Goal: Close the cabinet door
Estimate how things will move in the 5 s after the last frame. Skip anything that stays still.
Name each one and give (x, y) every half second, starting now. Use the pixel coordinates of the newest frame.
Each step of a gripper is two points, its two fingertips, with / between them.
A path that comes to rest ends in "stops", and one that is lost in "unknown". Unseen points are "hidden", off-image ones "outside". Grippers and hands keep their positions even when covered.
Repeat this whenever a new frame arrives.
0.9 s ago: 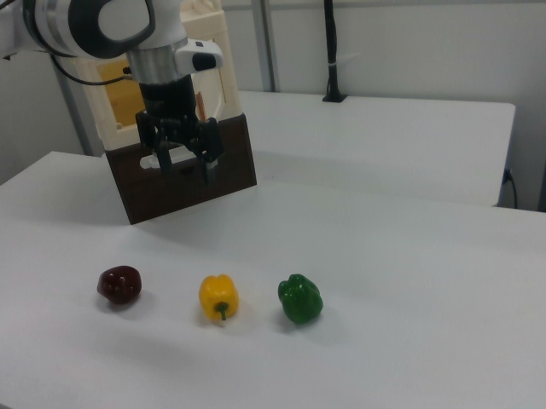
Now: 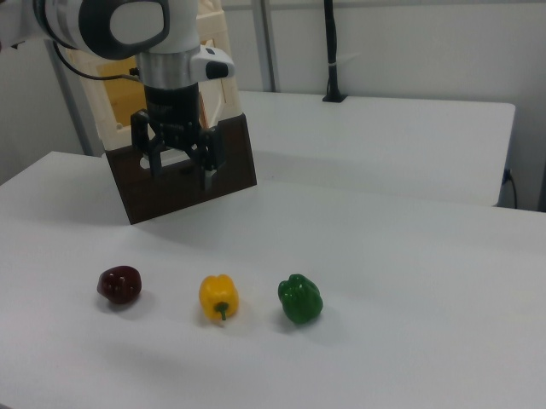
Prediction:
cream cabinet door with orange handle: (207, 93) (207, 93) (207, 93) (207, 93) (197, 92) (182, 91) (169, 90) (166, 87) stops
black robot gripper: (156, 178)/(206, 189) (173, 171)/(198, 176) (193, 158)/(198, 158) (224, 119)/(230, 117) (207, 106)/(213, 103) (173, 103)/(178, 101) (142, 100)/(148, 98) (135, 98)/(140, 96) (141, 108)/(147, 106) (148, 131)/(164, 133) (153, 160)/(184, 168)

